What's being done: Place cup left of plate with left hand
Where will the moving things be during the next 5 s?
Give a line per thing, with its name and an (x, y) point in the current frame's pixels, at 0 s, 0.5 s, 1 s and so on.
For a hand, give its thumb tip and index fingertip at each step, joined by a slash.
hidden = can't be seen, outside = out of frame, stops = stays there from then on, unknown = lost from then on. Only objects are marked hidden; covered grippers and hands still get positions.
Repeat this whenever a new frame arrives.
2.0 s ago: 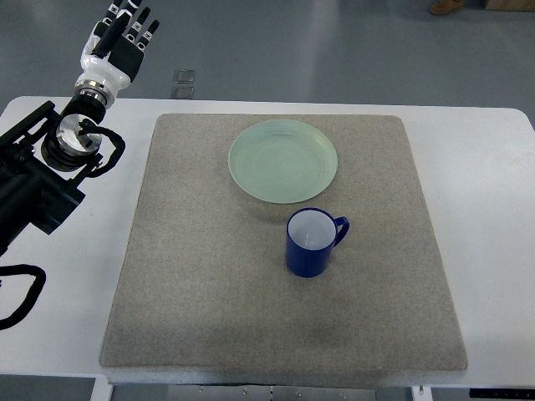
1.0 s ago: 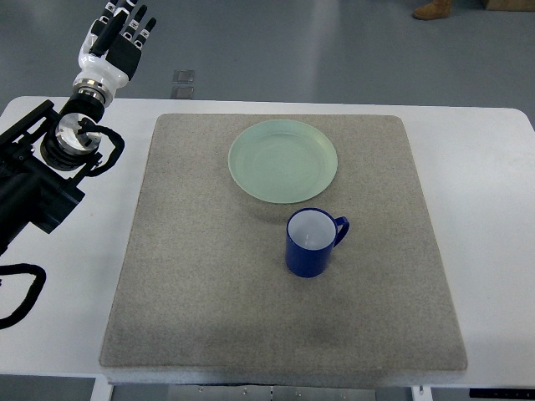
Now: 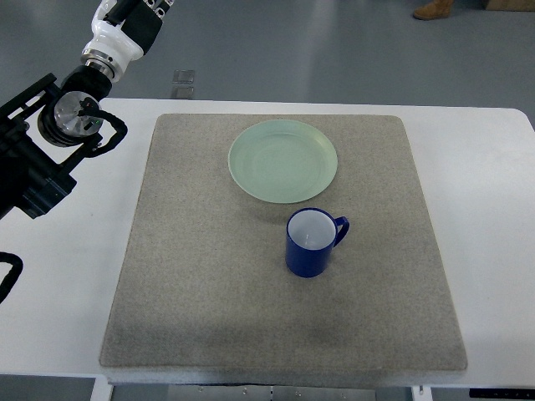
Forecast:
black and white robot left hand: (145, 0)/(143, 0) (208, 22)/(225, 0) (278, 131)/(295, 71) (258, 205)/(291, 143) (262, 238)/(293, 178) (280, 233)/(306, 172) (288, 249)/(315, 186) (292, 254)/(318, 191) (304, 259)/(330, 196) (318, 264)/(343, 202) (323, 255)/(345, 198)

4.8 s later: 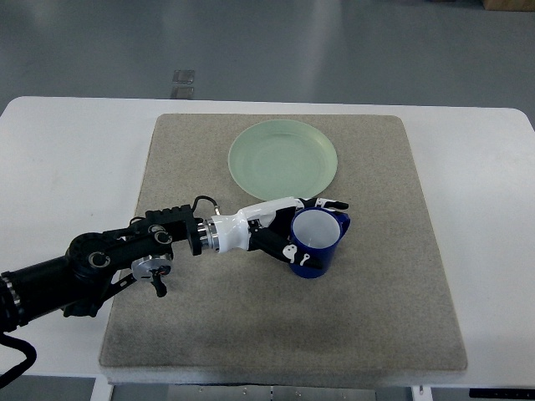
blue mug with white interior: (316, 242) (316, 219) (314, 190) (285, 132) (222, 99) (184, 98) (183, 107) (203, 121) (204, 130) (196, 133) (196, 133)
black and white robot left hand: (323, 266)/(348, 206) (324, 239)/(340, 186) (323, 206)/(327, 159) (298, 147)/(288, 96) (238, 110)/(221, 63) (202, 105)/(182, 64) (194, 113)/(176, 72) (196, 127)/(182, 84) (199, 136)/(187, 91) (194, 120)/(179, 82) (177, 75)/(154, 50)

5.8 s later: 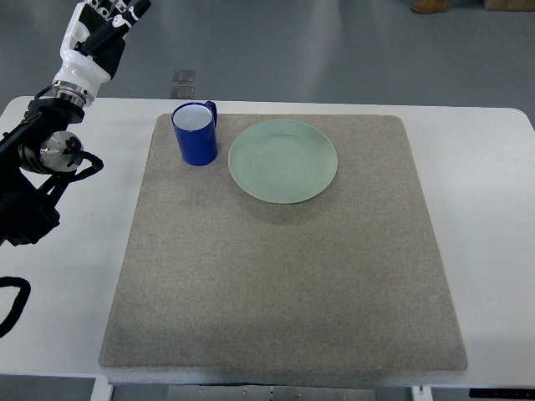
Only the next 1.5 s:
black and white robot left hand: (150, 3)/(113, 0) (166, 4)/(131, 0) (169, 10)/(139, 0) (170, 9)/(139, 0)

